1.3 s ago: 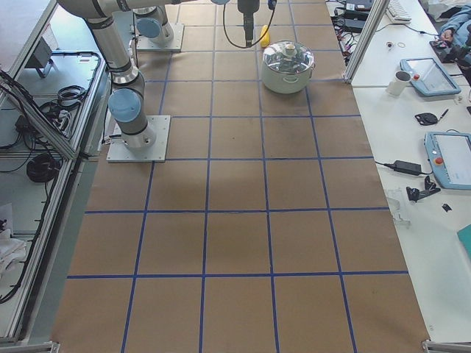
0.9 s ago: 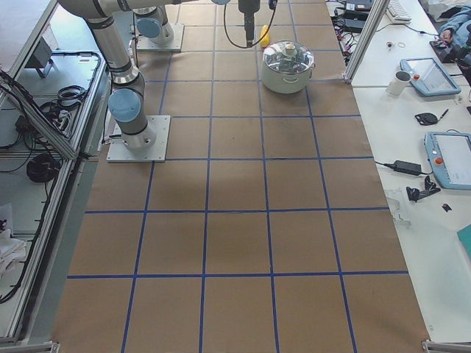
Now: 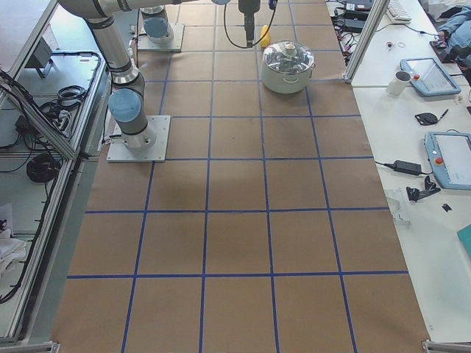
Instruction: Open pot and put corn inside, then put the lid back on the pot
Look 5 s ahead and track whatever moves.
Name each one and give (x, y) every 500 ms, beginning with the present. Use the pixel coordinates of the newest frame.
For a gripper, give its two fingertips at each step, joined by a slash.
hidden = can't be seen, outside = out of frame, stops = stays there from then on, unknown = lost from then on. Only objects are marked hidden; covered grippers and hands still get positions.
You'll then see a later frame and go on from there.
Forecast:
robot's left gripper: outside (265, 2)/(252, 6) (271, 16)/(256, 18) (271, 26)/(256, 25) (269, 33)/(255, 32) (270, 37)/(256, 35) (270, 39)/(256, 38) (267, 41)/(258, 39) (268, 35)/(261, 34) (270, 21)/(264, 21) (271, 18)/(265, 19)
robot's right gripper: (250, 36)/(250, 49) (251, 37)/(251, 50) (252, 37)/(253, 50) (265, 34)/(266, 46) (276, 39)/(275, 49) (284, 43)/(283, 55) (287, 45)/(287, 56) (287, 49)/(287, 55) (287, 48)/(288, 54) stops

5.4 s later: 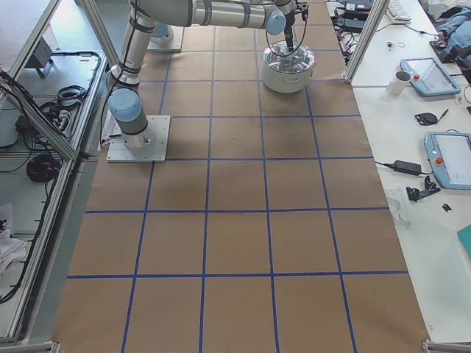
glass pot lid: (288, 56) (289, 56) (289, 55) (290, 52) (291, 49) (280, 49) (267, 49) (258, 50) stops
yellow corn cob: hidden hidden hidden hidden hidden hidden hidden (293, 32) (294, 45) (291, 54) (288, 64)
robot's left gripper: (271, 18)/(266, 19) (271, 19)/(265, 19) (271, 19)/(265, 20) (271, 20)/(266, 21) (271, 21)/(266, 21) (280, 19)/(274, 20) (291, 20)/(286, 22) (296, 34)/(290, 37) (298, 46)/(293, 49) (298, 50)/(292, 53) (301, 46)/(289, 53)
robot's right gripper: (291, 44)/(292, 53) (291, 46)/(292, 54) (292, 47)/(292, 54) (292, 48)/(293, 54) (293, 40)/(294, 47) (284, 34)/(285, 41) (270, 35)/(271, 42) (261, 38)/(263, 45) stops

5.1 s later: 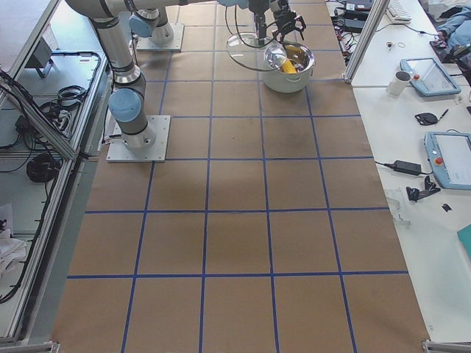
glass pot lid: (256, 51) (268, 48) (279, 44) (286, 47) (289, 50) (290, 51) (290, 52) (290, 52) (289, 53) stops
robot's left gripper: (301, 44)/(287, 52) (297, 30)/(283, 39) outside/(277, 8) outside outside/(252, 1) outside/(243, 5) stops
robot's right gripper: (260, 38)/(262, 45) (261, 38)/(263, 45) (279, 32)/(280, 39) (287, 36)/(287, 43) (290, 41)/(290, 48) (291, 43)/(291, 50) (291, 43)/(292, 50) (291, 43)/(292, 50) stops

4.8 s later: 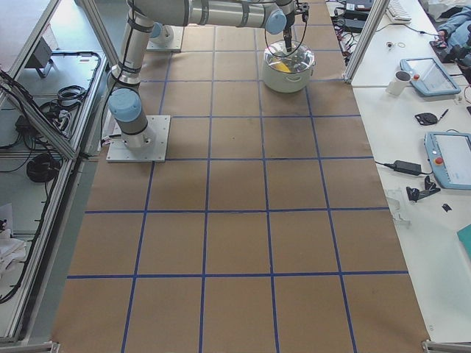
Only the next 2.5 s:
robot's right gripper: (289, 43)/(290, 53) (289, 43)/(290, 53) (288, 37)/(290, 49) (279, 37)/(279, 51) (264, 31)/(264, 45) (257, 33)/(257, 46)

